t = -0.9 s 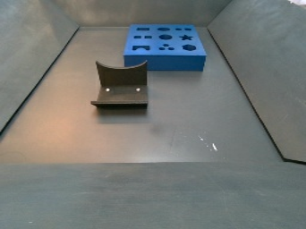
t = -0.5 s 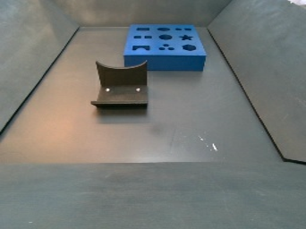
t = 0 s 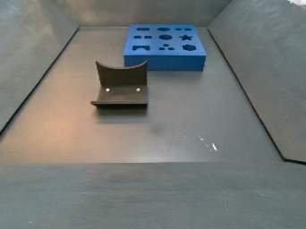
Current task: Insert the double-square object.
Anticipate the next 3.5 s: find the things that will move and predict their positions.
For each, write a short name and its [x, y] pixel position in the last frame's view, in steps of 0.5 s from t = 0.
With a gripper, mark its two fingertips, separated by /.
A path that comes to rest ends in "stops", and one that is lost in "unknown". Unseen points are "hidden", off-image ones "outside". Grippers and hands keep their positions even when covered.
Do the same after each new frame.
purple double-square peg: hidden [153, 4] [149, 7] [144, 12] [143, 17] stops
robot gripper: outside outside outside [143, 8]/[143, 5] [143, 14]/[143, 11] [142, 15]/[142, 12] stops

